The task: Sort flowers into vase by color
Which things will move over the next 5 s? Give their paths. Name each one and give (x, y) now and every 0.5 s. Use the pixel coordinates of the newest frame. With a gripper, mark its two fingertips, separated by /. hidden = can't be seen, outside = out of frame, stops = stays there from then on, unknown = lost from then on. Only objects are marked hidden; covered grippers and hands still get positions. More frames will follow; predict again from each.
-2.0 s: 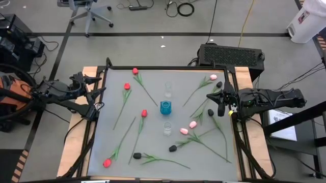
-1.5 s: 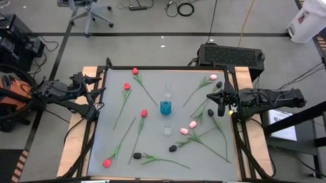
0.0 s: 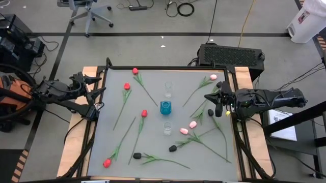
robot's left gripper: (103, 79)/(106, 88) (103, 79)/(106, 88) (103, 79)/(106, 88) (102, 78)/(107, 89) (102, 78)/(107, 89) (103, 79)/(106, 86) (104, 81)/(107, 89) (107, 89)/(106, 98) (106, 91)/(102, 100) (106, 83)/(105, 88) (109, 79)/(112, 84)
robot's right gripper: (204, 96)/(204, 96) (202, 98)/(202, 98) (199, 99)/(199, 99) (197, 98)/(197, 98) (195, 94)/(195, 94) (196, 85)/(196, 85) (187, 87)/(187, 87) (184, 95)/(188, 95) (184, 94)/(192, 94) (190, 89)/(198, 90) (200, 82)/(208, 84)

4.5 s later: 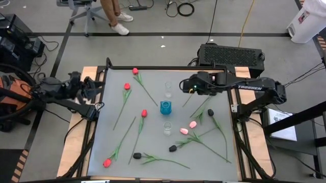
robot's left gripper: (106, 83)/(105, 88) (109, 79)/(112, 84) (115, 82)/(119, 88) (116, 83)/(119, 90) stops
robot's right gripper: (190, 89)/(198, 90) (200, 82)/(208, 84) (201, 82)/(209, 83) (198, 81)/(206, 83) (200, 86)/(207, 89) (200, 87)/(206, 92) (197, 83)/(202, 89) (199, 83)/(204, 88) (199, 85)/(204, 90) (202, 84)/(208, 89) (198, 83)/(203, 88)

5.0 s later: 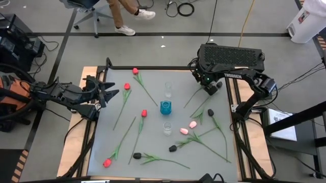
pink tulip: (201, 90) (201, 90) (201, 90) (202, 91) (202, 91) (203, 91) (204, 91) (204, 82) (205, 69) (204, 58) (197, 52)
robot's right gripper: (198, 83)/(203, 88) (198, 85)/(202, 89) (201, 88)/(206, 92) (202, 89)/(207, 93) (203, 90)/(206, 92) (204, 91)/(205, 91) (204, 91)/(204, 91) (203, 81)/(203, 81) (204, 68)/(204, 68) (201, 54)/(201, 54) (193, 58)/(193, 58)

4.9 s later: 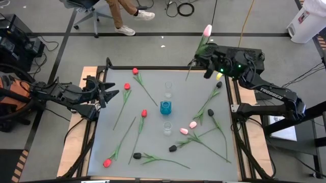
pink tulip: (198, 51) (194, 53) (180, 54) (168, 54) (167, 57) (166, 58) (166, 59) (166, 61) (165, 62) (164, 63) (164, 65)
robot's right gripper: (194, 56)/(194, 56) (189, 59)/(189, 59) (174, 59)/(174, 59) (165, 59)/(165, 59) (165, 63)/(165, 63) (165, 64)/(165, 64) (165, 66)/(165, 66) (166, 68)/(166, 68) (164, 66)/(164, 66) (163, 68)/(163, 68) (163, 70)/(163, 70)

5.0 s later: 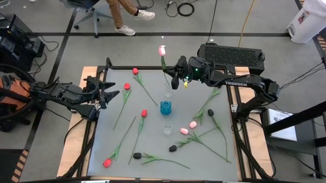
pink tulip: (164, 65) (164, 65) (163, 66) (162, 70) (161, 74) stops
robot's right gripper: (163, 70)/(163, 70) (163, 70)/(163, 70) (163, 70)/(163, 70) (163, 73)/(164, 70) (163, 74)/(165, 70) (164, 73)/(165, 69) (167, 69)/(167, 69) (169, 73)/(169, 73) (188, 79)/(188, 79) (205, 95)/(205, 95) (207, 105)/(207, 104)

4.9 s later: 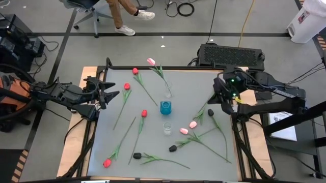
robot's right gripper: (207, 104)/(207, 104) (205, 103)/(205, 103) (204, 110)/(204, 110) (200, 117)/(200, 117) (201, 120)/(201, 120) (205, 120)/(205, 120) (202, 118)/(202, 118) (201, 118)/(201, 118) (200, 118)/(200, 118) (199, 115)/(199, 115) (201, 117)/(199, 114)

